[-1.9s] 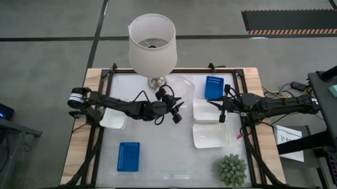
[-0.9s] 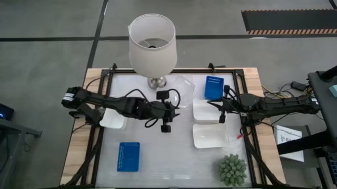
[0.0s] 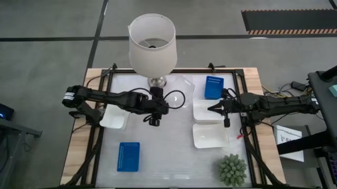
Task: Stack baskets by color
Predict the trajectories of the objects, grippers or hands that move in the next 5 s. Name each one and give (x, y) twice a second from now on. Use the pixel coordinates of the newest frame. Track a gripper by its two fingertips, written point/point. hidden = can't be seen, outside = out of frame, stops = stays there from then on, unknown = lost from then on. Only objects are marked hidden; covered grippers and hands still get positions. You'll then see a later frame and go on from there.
clear plastic container: (178, 92) (178, 91) (178, 90) (178, 87) (181, 83) (186, 83) (182, 83) (182, 85) stops
robot's left gripper: (166, 101)/(165, 110) (166, 94)/(166, 102) (169, 95)/(168, 101) (169, 100)/(169, 100) (180, 98)/(180, 98) (186, 98)/(186, 98) (185, 98)/(185, 98) (184, 96)/(184, 98) (182, 95)/(182, 99) (177, 110)/(177, 114) (163, 106)/(164, 111)
robot's right gripper: (208, 108)/(208, 108) (208, 110)/(208, 110) (208, 110)/(208, 110) (208, 110)/(208, 110) (208, 110)/(208, 110) (208, 109)/(208, 109) (208, 109)/(208, 109) (208, 110)/(208, 110) (208, 110)/(208, 110) (204, 108)/(204, 108) (191, 105)/(191, 101)

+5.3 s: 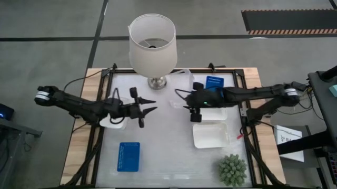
robot's left gripper: (155, 101)/(156, 106) (148, 100)/(150, 104) (149, 101)/(150, 106) (149, 101)/(150, 106) (149, 101)/(150, 106) (149, 102)/(150, 106) (149, 102)/(150, 106) (150, 103)/(151, 108) (151, 103)/(152, 108) (151, 103)/(152, 108) (148, 99)/(150, 103)
robot's right gripper: (184, 105)/(184, 99) (179, 102)/(179, 96) (179, 102)/(179, 98) (179, 100)/(179, 100) (178, 96)/(178, 96) (178, 98)/(178, 98) (181, 100)/(181, 96) (180, 100)/(181, 97) (180, 100)/(181, 96) (176, 100)/(178, 96) (180, 104)/(180, 103)

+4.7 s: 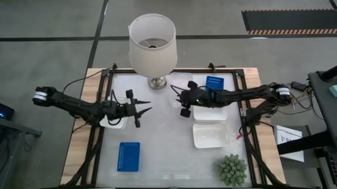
white plastic basket: (210, 110) (210, 110) (210, 110) (210, 110) (210, 110) (211, 108) (205, 107) (189, 119) (185, 119) (182, 119) (176, 118)
robot's left gripper: (150, 102)/(152, 106) (150, 110)/(151, 114) (146, 118)/(147, 122) (149, 120)/(149, 124) (153, 120)/(154, 123) (162, 119)/(161, 123) (169, 116)/(168, 121) (172, 121)/(170, 129) (178, 131)/(174, 139) (176, 136)/(175, 137) (175, 136)/(175, 136)
robot's right gripper: (176, 99)/(176, 96) (184, 109)/(184, 108) (204, 119)/(204, 114) (208, 121)/(208, 116) (207, 120)/(207, 118) (209, 117)/(209, 117) (207, 117)/(207, 117) (196, 128)/(196, 128) (191, 132)/(191, 132) (189, 131)/(189, 131) (189, 132)/(185, 127)

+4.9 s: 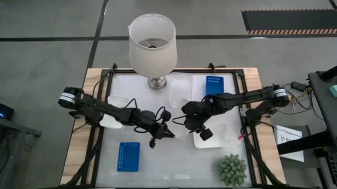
white plastic basket: (179, 119) (163, 114) (133, 106) (126, 107) (118, 107) (116, 109) (118, 111) stops
robot's left gripper: (175, 136)/(175, 136) (160, 133)/(160, 133) (136, 126)/(136, 126) (121, 125)/(121, 125) (120, 125)/(120, 125) (122, 123)/(122, 124) (125, 121)/(125, 126) (131, 122)/(131, 127) (142, 134)/(142, 139) (135, 144)/(135, 147) (138, 141)/(138, 146)
robot's right gripper: (188, 133)/(186, 128) (195, 129)/(191, 122) (196, 128)/(193, 122) (197, 130)/(193, 124) (197, 130)/(193, 124) (196, 130)/(192, 124) (196, 130)/(193, 124) (195, 132)/(192, 126) (194, 129)/(192, 122) stops

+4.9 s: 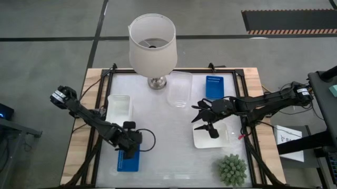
blue plastic basket: (128, 157) (132, 155) (136, 153) (151, 129) (159, 114) (160, 112) (162, 112) (169, 112) (185, 109) (205, 87) (213, 81)
robot's left gripper: (138, 141)/(137, 146) (139, 144)/(138, 149) (143, 144)/(143, 144) (150, 113)/(150, 113) (153, 101)/(153, 101) (155, 102)/(155, 102) (156, 104)/(156, 104) (155, 102)/(158, 106) (150, 97)/(153, 103) (145, 95)/(148, 101) (145, 95)/(149, 101)
robot's right gripper: (194, 129)/(191, 123) (194, 129)/(191, 123) (194, 129)/(191, 123) (178, 120)/(177, 114) (166, 114)/(167, 108) (162, 107)/(163, 102) (163, 104)/(163, 104) (165, 105)/(165, 105) (183, 99)/(183, 99) (213, 73)/(213, 73) (220, 73)/(220, 73)

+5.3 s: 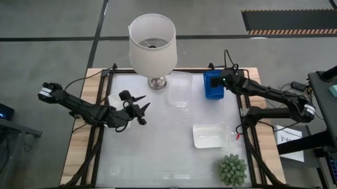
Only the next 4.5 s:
robot's left gripper: (146, 96)/(149, 102) (146, 96)/(150, 102) (146, 96)/(150, 102) (146, 96)/(150, 102) (147, 100)/(151, 106) (156, 106)/(159, 112) (181, 124)/(182, 131) (196, 130)/(197, 137) (204, 137)/(203, 144) (200, 142)/(200, 149)
robot's right gripper: (219, 75)/(220, 75) (219, 75)/(223, 74) (220, 79)/(221, 79) (219, 79)/(219, 79) (211, 87)/(211, 87) (205, 111)/(205, 111) (203, 120)/(203, 120) (208, 114)/(208, 114) (214, 115)/(214, 115) (215, 116)/(215, 116)

